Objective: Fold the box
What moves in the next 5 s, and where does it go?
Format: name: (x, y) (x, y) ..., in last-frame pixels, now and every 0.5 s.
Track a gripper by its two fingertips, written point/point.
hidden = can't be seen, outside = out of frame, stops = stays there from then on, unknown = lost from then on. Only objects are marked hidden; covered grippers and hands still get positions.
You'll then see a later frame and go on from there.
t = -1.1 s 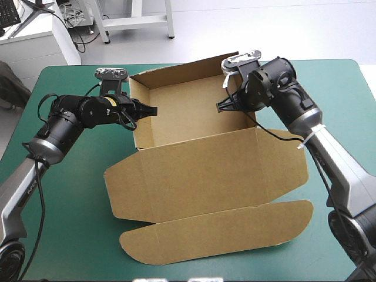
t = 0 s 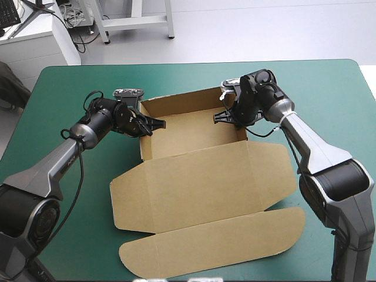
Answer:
brown cardboard box: (204, 183) (203, 183) (202, 183) (201, 182) (200, 182) (200, 182) (200, 182) (204, 184) (223, 180) (275, 164) (330, 160)
left gripper: (143, 129)/(146, 129) (145, 128)/(149, 128) (144, 126)/(151, 127) (139, 118)/(154, 124) (127, 96)/(141, 101) (100, 67)/(103, 69) (76, 118)/(80, 121) (70, 180)/(74, 182) (69, 208)/(74, 210) (64, 211)/(69, 212) (63, 211)/(68, 213)
right gripper: (239, 125)/(243, 125) (238, 127)/(245, 126) (234, 124)/(251, 120) (236, 114)/(255, 110) (239, 105)/(260, 101) (242, 103)/(262, 98) (239, 120)/(258, 115) (237, 130)/(250, 126) (256, 126)/(261, 126) (319, 126)/(322, 127) outside

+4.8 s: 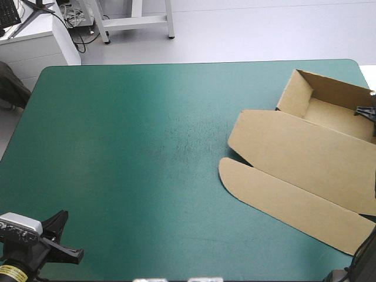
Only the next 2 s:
brown cardboard box: (322, 157) (336, 162) stops
right gripper: (375, 132)/(375, 133) outside outside outside (332, 159)/(337, 157)

